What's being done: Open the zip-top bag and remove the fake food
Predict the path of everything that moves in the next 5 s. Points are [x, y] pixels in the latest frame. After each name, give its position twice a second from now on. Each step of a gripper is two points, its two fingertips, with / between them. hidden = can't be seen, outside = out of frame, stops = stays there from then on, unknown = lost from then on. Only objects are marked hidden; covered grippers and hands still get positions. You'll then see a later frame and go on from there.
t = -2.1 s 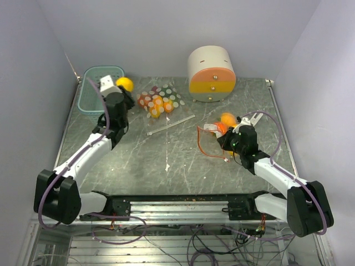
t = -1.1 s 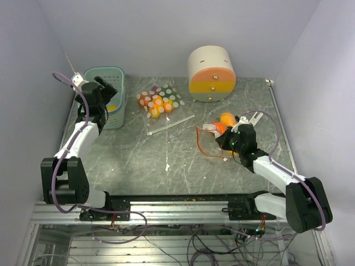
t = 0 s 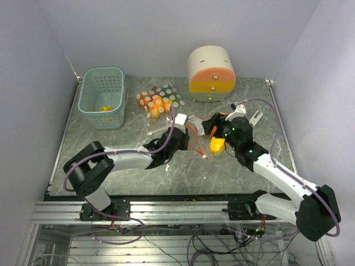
clear zip-top bag with orange zipper: [212, 135] [214, 136] [214, 136] [216, 140] [219, 146] [219, 150] [218, 151] [213, 152] [208, 153] [204, 153] [202, 155]
yellow toy bell pepper: [217, 145] [218, 144] [219, 144] [215, 149] [221, 157] [218, 162] [215, 165] [210, 166] [205, 167] [194, 161] [172, 140]
red-orange toy fruit: [210, 127] [209, 126] [211, 127] [209, 131] [212, 138] [213, 140] [210, 140] [205, 140] [200, 141] [196, 142] [196, 142]
round yellow toy fruit: hidden [228, 132] [228, 133] [224, 138] [227, 144] [226, 148] [223, 148] [219, 148] [214, 148] [211, 148] [210, 148]
toy peach: [221, 120] [221, 120] [222, 120] [222, 124] [226, 129] [229, 134] [227, 134] [222, 134] [216, 133] [212, 133] [212, 133]
robot's left gripper: [185, 136]/[189, 137] [195, 140]/[196, 141] [197, 139]/[204, 140] [201, 141]/[213, 145] [209, 150]/[219, 156] [209, 152]/[219, 158] [211, 157]/[221, 163] [214, 160]/[219, 163] [204, 159]/[210, 163] [196, 159]/[203, 163] [168, 153]/[178, 156]
robot's right gripper: [203, 122]/[216, 123] [229, 122]/[232, 123] [230, 126]/[241, 132] [231, 133]/[232, 133] [230, 136]/[234, 137] [229, 147]/[231, 148] [222, 161]/[222, 162] [222, 159]/[222, 159] [222, 150]/[223, 150] stops

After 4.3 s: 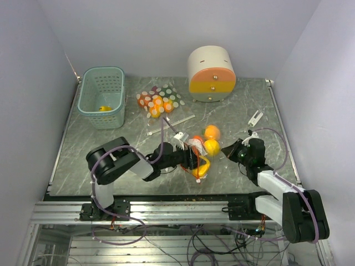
clear zip-top bag with orange zipper: [204, 153] [203, 155] [201, 156] [200, 157] [200, 157] [201, 157] [197, 157] [193, 157] [194, 156] [196, 155] [197, 155]
yellow toy bell pepper: [201, 167] [179, 146] [157, 126] [131, 106] [112, 98] hidden hidden [112, 98] stops
red-orange toy fruit: [196, 142] [196, 142] [196, 142] [195, 142] [195, 142] [195, 142] [191, 142] [188, 142] [188, 142] [191, 142] [192, 141]
round yellow toy fruit: [211, 147] [210, 148] [210, 148] [210, 149] [210, 149] [209, 149] [205, 149] [202, 149] [202, 149] [205, 149] [206, 148]
robot's left gripper: [199, 159]/[205, 163] [179, 155]/[188, 159] [151, 131]/[162, 133] [112, 94]/[123, 89] [91, 91]/[101, 84] [96, 95]/[111, 85] [136, 128]/[153, 126] [146, 159]/[157, 158] [167, 163]/[176, 162] [178, 155]/[182, 155] [171, 162]/[174, 162]
robot's right gripper: [222, 149]/[223, 149] [222, 151]/[223, 152] [222, 151]/[222, 151] [221, 151]/[221, 151] [221, 152]/[221, 152] [220, 152]/[221, 153] [214, 155]/[214, 155] [212, 147]/[213, 148] [215, 138]/[217, 138] stops

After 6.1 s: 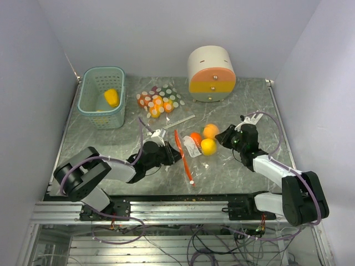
red-orange toy fruit: [195, 139] [195, 139] [195, 139] [196, 139] [195, 140] [189, 144] [186, 148] [182, 153] [178, 159] [156, 141] [129, 118]
round yellow toy fruit: [209, 147] [208, 146] [208, 146] [209, 146] [209, 148] [207, 155] [205, 160] [203, 162] [200, 165] [202, 163] [203, 163]
robot's left gripper: [182, 156]/[183, 156] [176, 155]/[177, 155] [175, 160]/[175, 160] [180, 157]/[181, 157] [186, 151]/[187, 151] [182, 151]/[191, 152] [181, 151]/[193, 152] [182, 150]/[191, 151] [178, 149]/[187, 150] [155, 132]/[167, 132] [110, 88]/[122, 82]
robot's right gripper: [216, 136]/[217, 137] [215, 135]/[216, 136] [215, 134]/[216, 135] [215, 135]/[217, 135] [207, 125]/[209, 125] [195, 140]/[196, 140] [192, 145]/[193, 145] [185, 152]/[186, 152] [189, 146]/[191, 147] [199, 143]/[200, 144] [198, 144]/[199, 145]

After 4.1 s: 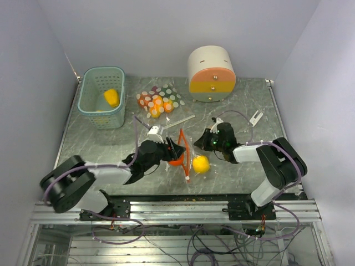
red-orange toy fruit: [176, 159] [150, 136] [124, 113] [104, 96] [113, 105] stops
toy peach: hidden hidden hidden hidden hidden [219, 136] [218, 136] [216, 135] [215, 134] [212, 134] [207, 134]
robot's left gripper: [175, 147]/[184, 148] [146, 122]/[159, 121] [100, 82]/[112, 75] [92, 92]/[104, 83] [128, 98]/[145, 93] [164, 143]/[178, 144] [183, 154]/[187, 155] [192, 156]/[192, 156] [192, 154]/[200, 158] [194, 155]/[205, 161] [196, 160]/[207, 167]
robot's right gripper: [194, 144]/[195, 144] [199, 144]/[200, 144] [198, 144]/[199, 145] [197, 145]/[198, 146] [195, 139]/[197, 139] [207, 136]/[210, 136] [214, 159]/[215, 159] [211, 165]/[212, 165] [209, 161]/[209, 161] [206, 158]/[206, 158] [203, 159]/[204, 159]

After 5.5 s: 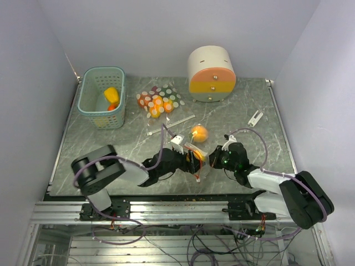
clear zip-top bag with orange zipper: [199, 151] [197, 152] [190, 155] stops
round yellow toy fruit: [196, 158] [182, 150] [156, 134] hidden [113, 102] [111, 106] [110, 109] stops
toy peach: [199, 134] [196, 133] [194, 134] [194, 134] [192, 134] [189, 134] [186, 133] [184, 133] stops
robot's left gripper: [194, 157]/[204, 163] [174, 150]/[189, 155] [126, 118]/[143, 115] [98, 97]/[113, 88] [93, 96]/[109, 85] [131, 109]/[148, 104] [152, 148]/[163, 148] [162, 166]/[170, 168] [170, 168]/[176, 169] [176, 171]/[181, 172] [181, 184]/[184, 185]
robot's right gripper: [204, 159]/[205, 159] [204, 159]/[205, 159] [203, 159]/[203, 159] [202, 159]/[203, 159] [201, 157]/[202, 157] [203, 147]/[205, 147] [198, 127]/[208, 129] [190, 126]/[199, 127] [194, 129]/[201, 129] [197, 133]/[203, 133] [194, 121]/[204, 122]

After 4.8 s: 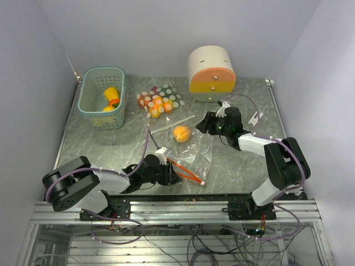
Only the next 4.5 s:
clear zip-top bag with orange zipper: [188, 154] [188, 154] [188, 152] [183, 156] [181, 158] [184, 158] [187, 158] stops
toy peach: [181, 134] [181, 134] [182, 133] [184, 137] [184, 140] [190, 141] [196, 143] [201, 148] [202, 151] [200, 151]
robot's left gripper: [177, 179]/[181, 180] [183, 181]/[185, 181] [174, 160]/[175, 160] [170, 162]/[172, 162] [173, 164]/[177, 163] [173, 163]/[180, 161] [174, 161]/[183, 160] stops
robot's right gripper: [196, 126]/[205, 127] [194, 123]/[203, 124] [194, 125]/[203, 126] [195, 135]/[201, 135] [197, 141]/[197, 141] [204, 141]/[205, 141] [207, 145]/[213, 144] [199, 135]/[210, 134] [200, 137]/[202, 137] [206, 129]/[207, 129]

